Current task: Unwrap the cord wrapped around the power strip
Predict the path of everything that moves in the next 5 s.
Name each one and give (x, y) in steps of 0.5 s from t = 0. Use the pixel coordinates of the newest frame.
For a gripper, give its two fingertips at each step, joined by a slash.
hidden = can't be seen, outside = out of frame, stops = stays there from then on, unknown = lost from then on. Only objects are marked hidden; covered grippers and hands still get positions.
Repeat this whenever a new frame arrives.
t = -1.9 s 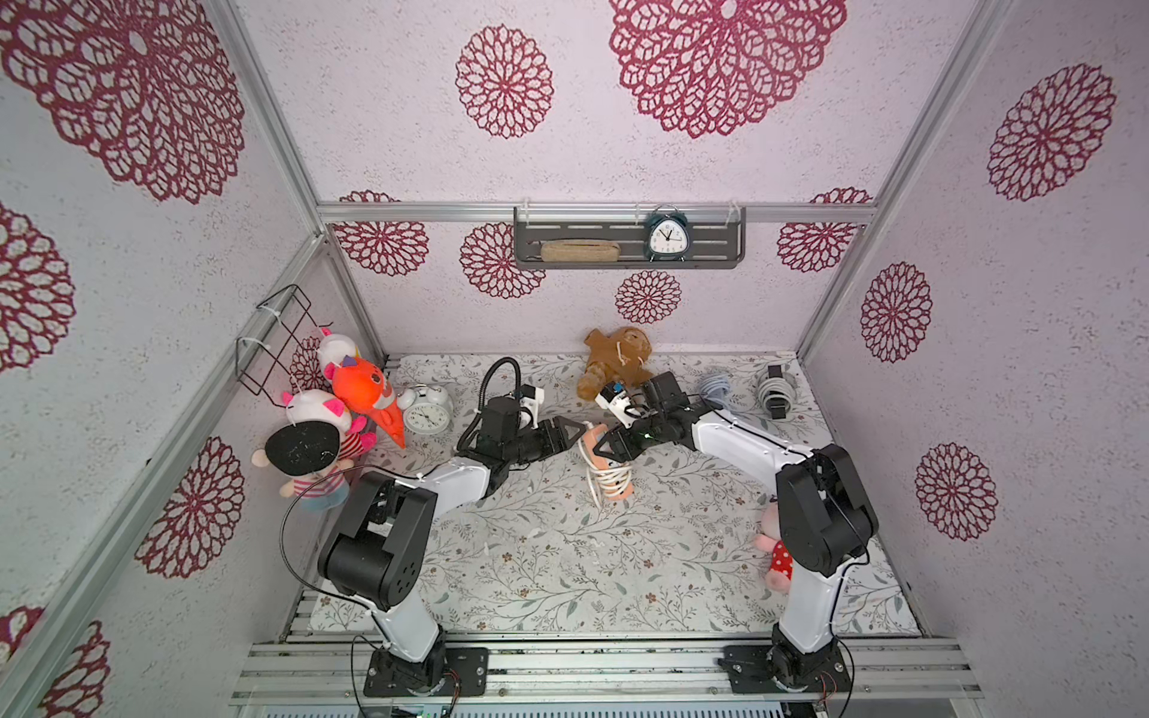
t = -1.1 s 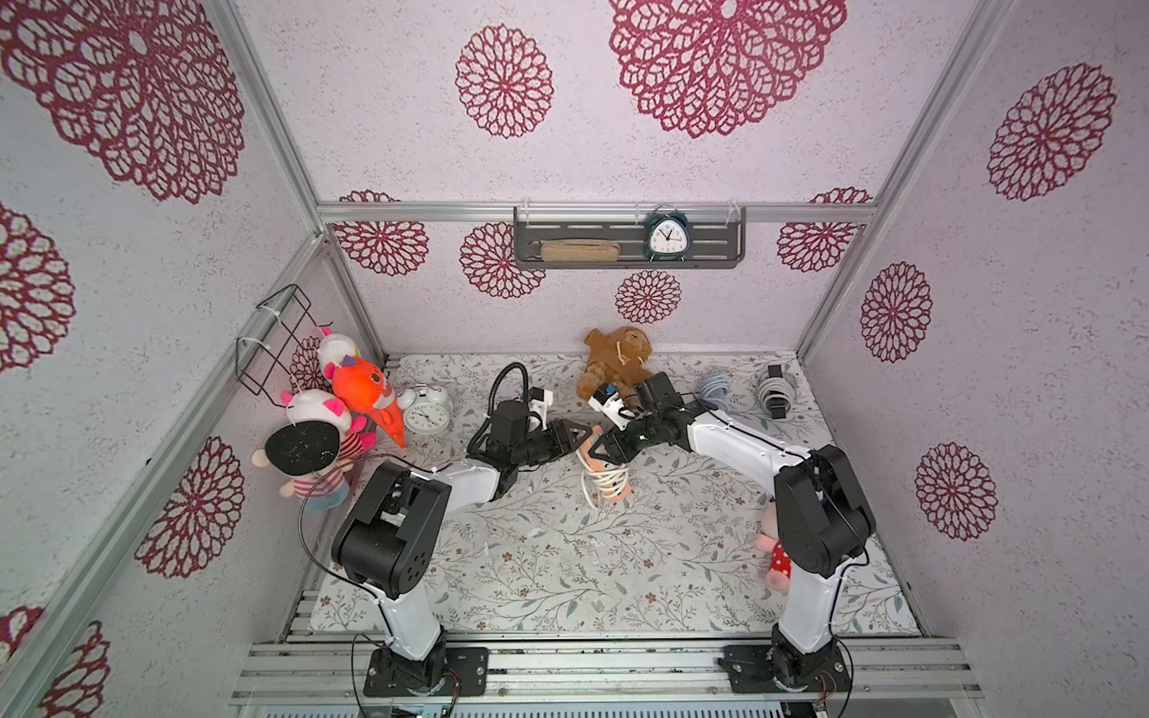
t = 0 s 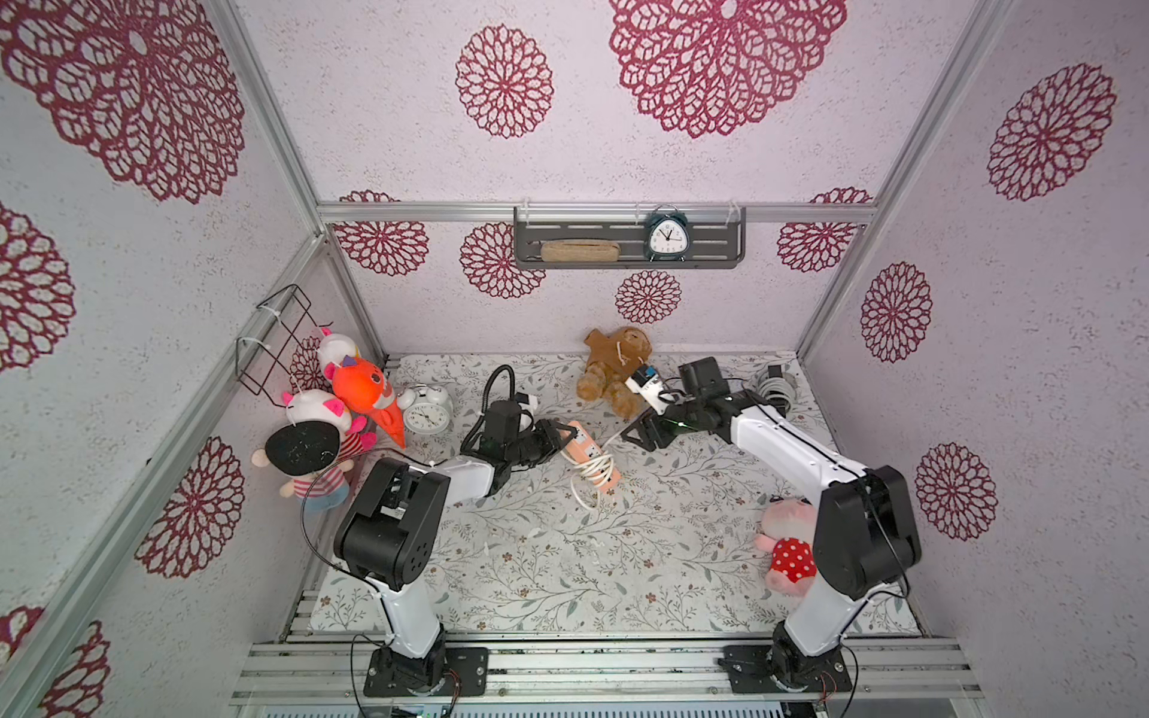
orange power strip: (591, 458) (574, 427) (564, 425) (555, 428) (549, 430) (540, 436) (518, 411) (518, 411) (529, 417) stops
white cord: (592, 474) (585, 445) (578, 440) (572, 440) (568, 435) (562, 431) (559, 420) (572, 433) (589, 449) stops
robot's left gripper: (569, 439)/(577, 432) (548, 413)/(554, 404) (534, 418)/(539, 408) (527, 421)/(531, 410) (525, 419)/(528, 408) (512, 431)/(515, 421) (493, 405)/(494, 394) (488, 412)/(488, 401) (499, 406)/(500, 396) (505, 410)/(506, 400) (506, 424)/(507, 415)
robot's right gripper: (621, 437)/(638, 421) (627, 465)/(643, 449) (583, 479)/(602, 466) (569, 482)/(588, 474) (568, 484)/(578, 480) (598, 445)/(600, 444) (630, 477)/(632, 476) (656, 493)/(659, 492) (622, 452)/(638, 440) (581, 459)/(596, 442) (593, 438)/(594, 437)

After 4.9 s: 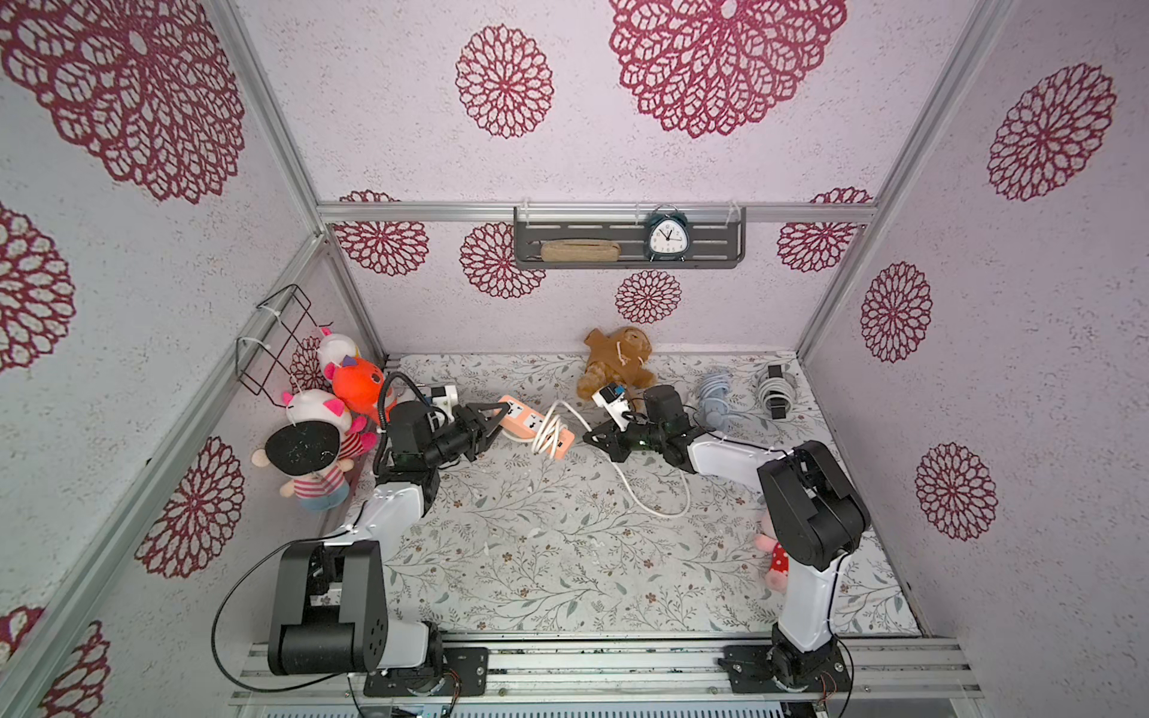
orange power strip: (535, 427) (528, 411) (505, 416) (522, 419) (539, 419) (547, 418) (543, 420) (521, 416) (488, 409) (495, 414) (502, 420)
white cord: (594, 445) (603, 460) (636, 451) (642, 474) (648, 497) (647, 506) (655, 494) (674, 484) (682, 488) (676, 488) (671, 487)
pink pig plush in red dress: (788, 547) (788, 547) (788, 547) (790, 547) (791, 547) (790, 547) (792, 547) (801, 547) (812, 547) (819, 549) (827, 551)
robot's left gripper: (507, 417)/(508, 407) (502, 411)/(503, 401) (477, 416)/(476, 406) (491, 413)/(491, 403) (517, 411)/(518, 402) (523, 408)/(524, 398) (523, 417)/(524, 408) (510, 403)/(511, 393) (464, 412)/(462, 402) (452, 408)/(456, 398) (477, 418)/(481, 408)
robot's right gripper: (584, 438)/(586, 436) (606, 479)/(607, 477) (656, 481)/(659, 480) (647, 488)/(666, 482) (599, 464)/(616, 448) (573, 468)/(585, 456) (609, 432)/(611, 431) (641, 477)/(643, 476) (671, 486)/(673, 485) (672, 476)/(685, 476) (609, 446)/(628, 438)

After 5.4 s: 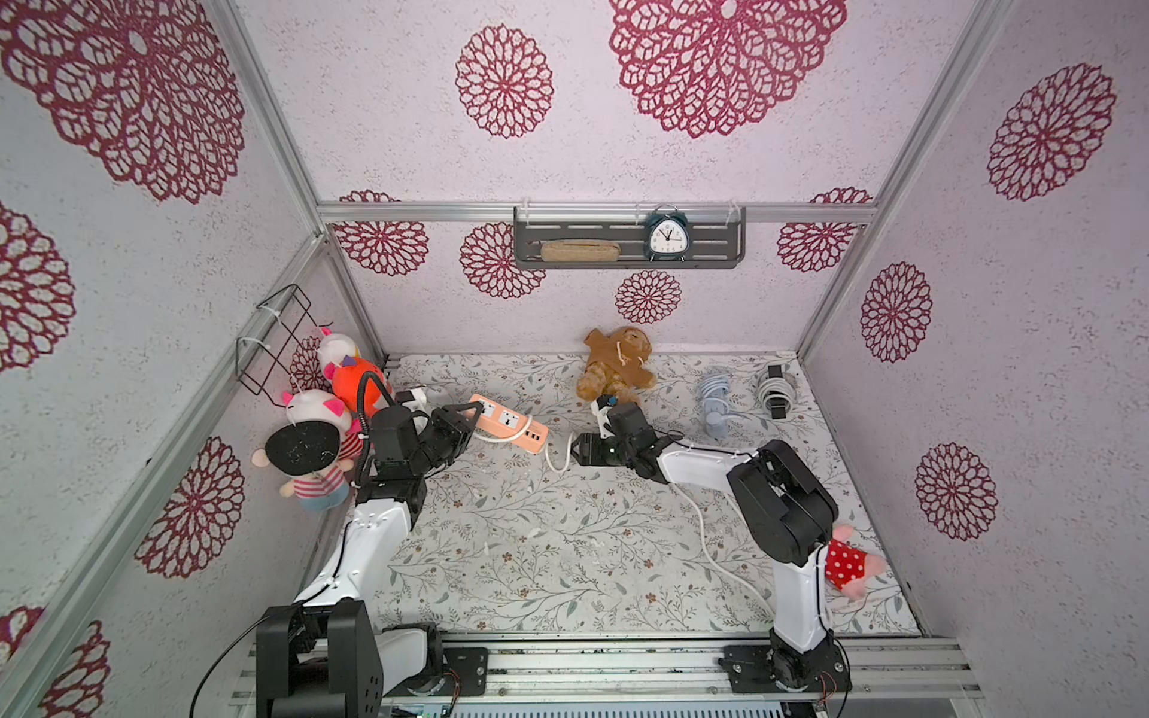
orange power strip: (508, 424) (507, 424) (507, 425) (505, 425) (483, 437) (496, 443) (506, 433) (513, 421) (519, 408) (529, 425) (536, 454)
white cord: (666, 486) (665, 485) (665, 483) (667, 478) (677, 473) (680, 472) (686, 474) (693, 476) (700, 479) (706, 480) (711, 481)
robot's left gripper: (479, 416)/(483, 406) (477, 420)/(481, 410) (478, 418)/(482, 409) (475, 418)/(478, 408) (450, 433)/(454, 423) (466, 437)/(469, 427) (490, 426)/(493, 416) (491, 421)/(494, 411) (490, 408)/(492, 399) (507, 396)/(506, 387) (510, 436)/(513, 428)
robot's right gripper: (569, 449)/(589, 449) (568, 445)/(588, 446) (551, 431)/(570, 434) (574, 439)/(576, 440) (640, 430)/(642, 431) (638, 444)/(654, 445) (564, 460)/(582, 442) (563, 452)/(566, 449) (561, 470)/(562, 468) (598, 456)/(599, 455) (630, 424)/(632, 423)

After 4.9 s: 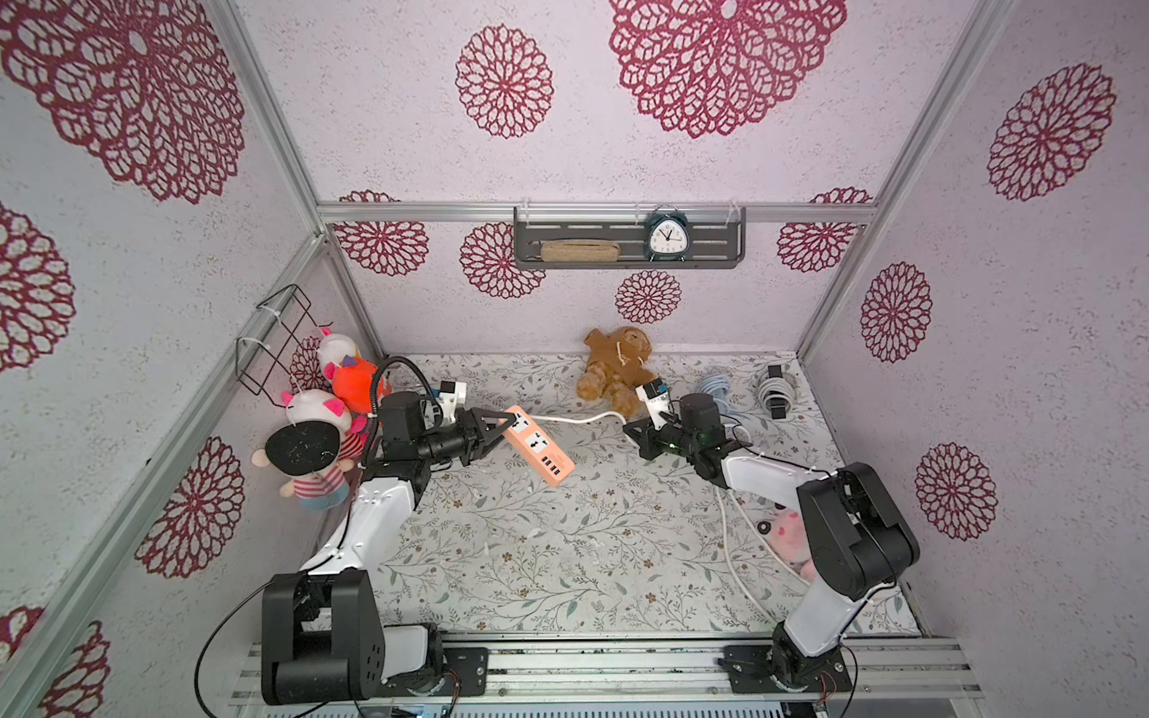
orange power strip: (537, 445) (537, 476) (546, 492) (548, 508) (544, 513) (539, 518) (540, 519) (542, 519) (538, 516) (534, 500) (539, 490)
robot's left gripper: (511, 426)/(514, 418) (509, 463)/(513, 454) (530, 471)/(537, 463) (543, 481)/(552, 476) (515, 494)/(547, 487) (501, 477)/(547, 475) (520, 498)/(563, 483) (520, 518)/(558, 500) (527, 518)/(549, 510) (529, 489)/(552, 494) (536, 483)/(556, 491)
robot's right gripper: (625, 428)/(627, 428) (657, 433)/(658, 432) (645, 446)/(650, 444) (633, 461)/(643, 456) (631, 466)/(641, 460) (640, 469)/(654, 461) (641, 463)/(658, 453) (639, 468)/(656, 457) (606, 475)/(622, 459) (592, 478)/(605, 462) (569, 481)/(585, 467)

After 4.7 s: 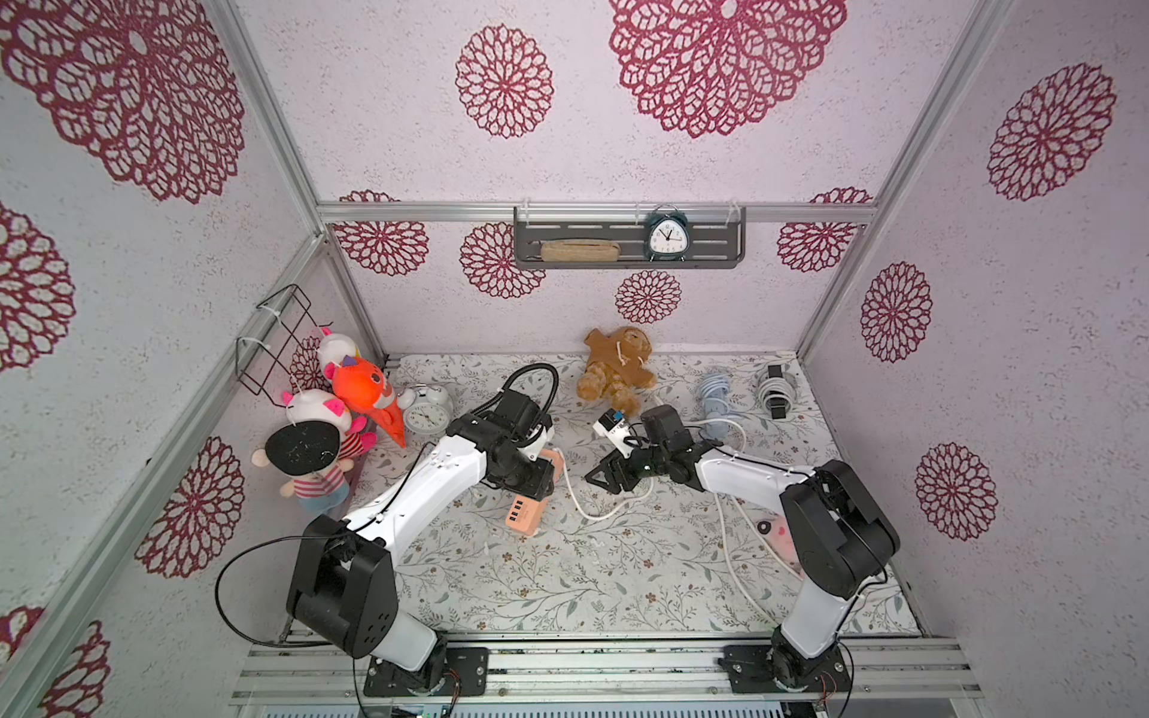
orange power strip: (533, 492) (540, 489) (536, 486) (526, 490) (488, 506) (450, 523) (429, 533) (426, 535) (431, 533) (431, 534) (417, 540)
white cord: (702, 490) (700, 480) (698, 475) (696, 472) (687, 470) (677, 468) (672, 466) (675, 463) (673, 466) (661, 488) (631, 526)
robot's left gripper: (531, 485)/(552, 492) (541, 482)/(561, 490) (532, 480)/(552, 488) (525, 481)/(546, 489) (484, 496)/(507, 500) (422, 517)/(447, 510) (416, 535)/(441, 524) (410, 506)/(455, 492) (495, 451)/(534, 448) (515, 441)/(549, 438) (483, 445)/(515, 439)
robot's right gripper: (586, 479)/(600, 465) (565, 478)/(579, 469) (575, 448)/(577, 446) (584, 437)/(586, 435) (577, 442)/(591, 430) (638, 433)/(657, 427) (687, 445)/(709, 447) (732, 441)/(755, 448) (725, 440)/(738, 442) (716, 449)/(719, 449) (602, 473)/(604, 471)

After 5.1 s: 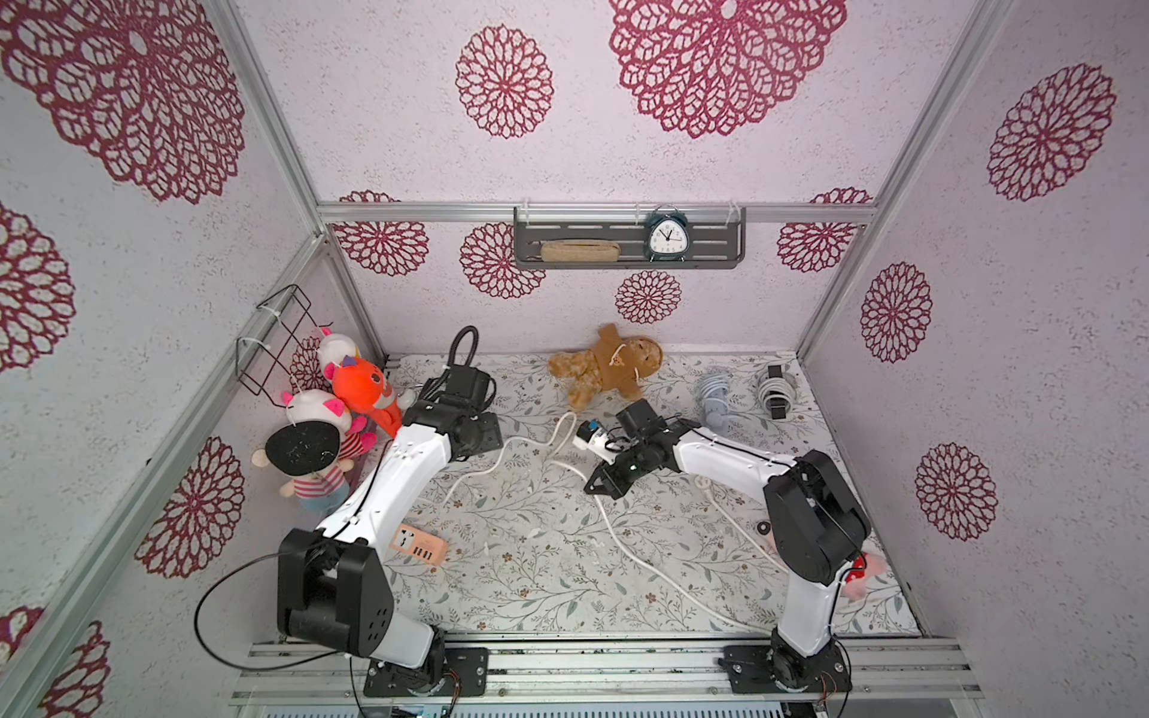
orange power strip: (409, 542) (368, 553) (364, 562) (368, 562) (373, 562) (378, 562) (385, 562) (396, 562) stops
white cord: (619, 538) (614, 573) (614, 573) (619, 573) (628, 566) (637, 560) (641, 553) stops
robot's left gripper: (463, 446)/(496, 437) (480, 454)/(515, 448) (508, 435)/(548, 434) (546, 483)/(572, 483) (626, 484)/(637, 484) (644, 447)/(675, 442) (553, 418)/(591, 408) (531, 440)/(569, 428) (540, 433)/(576, 421) (555, 426)/(590, 417) (550, 432)/(585, 425)
robot's right gripper: (586, 490)/(588, 488) (586, 513)/(594, 499) (621, 468)/(636, 460) (670, 437)/(689, 436) (692, 430)/(710, 431) (691, 445)/(710, 448) (625, 503)/(642, 497) (625, 494)/(628, 493) (606, 495)/(620, 482) (687, 490)/(709, 486) (705, 494)/(710, 494)

